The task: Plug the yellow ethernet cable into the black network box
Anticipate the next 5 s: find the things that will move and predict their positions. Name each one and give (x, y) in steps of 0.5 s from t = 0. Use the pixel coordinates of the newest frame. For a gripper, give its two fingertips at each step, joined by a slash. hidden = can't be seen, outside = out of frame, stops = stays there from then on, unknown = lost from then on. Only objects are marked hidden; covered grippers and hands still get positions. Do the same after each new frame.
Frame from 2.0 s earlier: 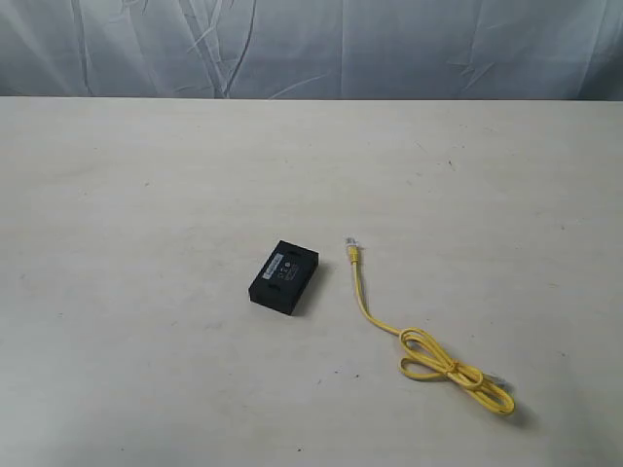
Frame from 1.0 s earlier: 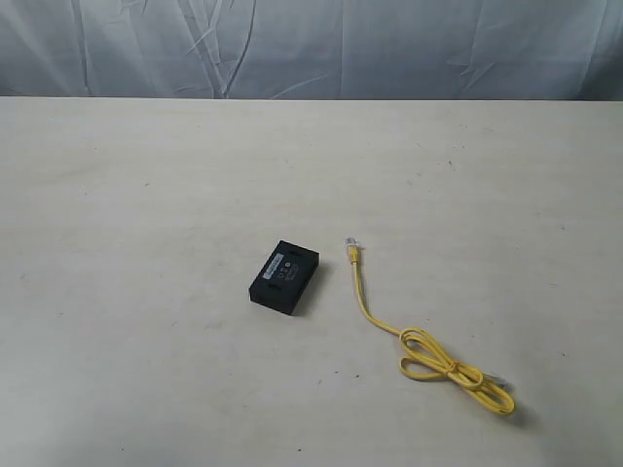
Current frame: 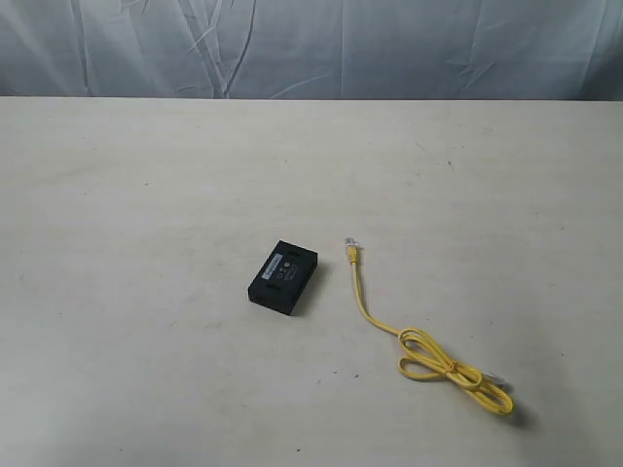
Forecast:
yellow ethernet cable: (430, 348) (430, 348) (430, 348) (430, 348) (440, 342) (455, 331) (471, 320) (473, 312) (467, 320) (458, 319) (450, 315)
robot's left gripper: outside outside outside outside outside outside outside outside (40, 135)/(40, 135) (213, 247)/(214, 247) (255, 269)/(255, 269)
robot's right gripper: outside (511, 236)/(511, 236) (376, 264)/(376, 264) (339, 267)/(366, 261) (343, 287)/(366, 281) (366, 270)/(369, 269) (366, 272)/(369, 271) (364, 281)/(367, 279) (361, 301)/(363, 299) (346, 305)/(348, 303) (347, 324)/(349, 321)

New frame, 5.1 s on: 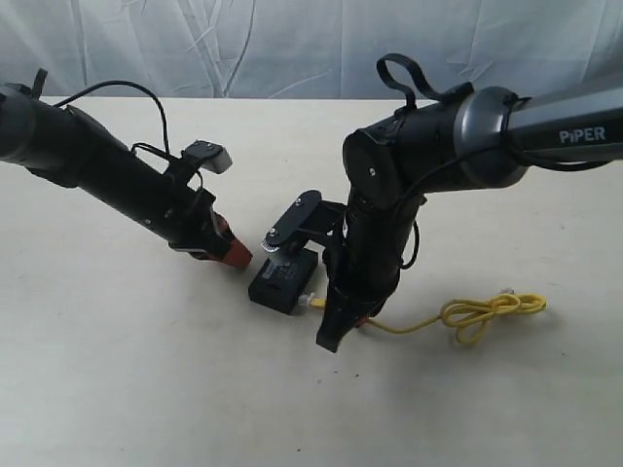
yellow ethernet cable: (448, 314) (441, 308) (442, 310) (440, 312) (437, 312) stops
robot's left gripper: (259, 270)/(259, 270) (269, 275)/(269, 275) (270, 277)/(270, 277) (270, 277)/(270, 277) (270, 276)/(270, 276) (271, 275)/(271, 275) (213, 187)/(213, 187) (2, 173)/(3, 174) outside stops
robot's right gripper: (348, 327)/(349, 324) (338, 314)/(339, 311) (339, 322)/(340, 319) (338, 331)/(339, 329) (334, 321)/(335, 318) (326, 314)/(331, 309) (322, 270)/(325, 269) (467, 135)/(468, 135) (541, 128)/(541, 128) outside outside

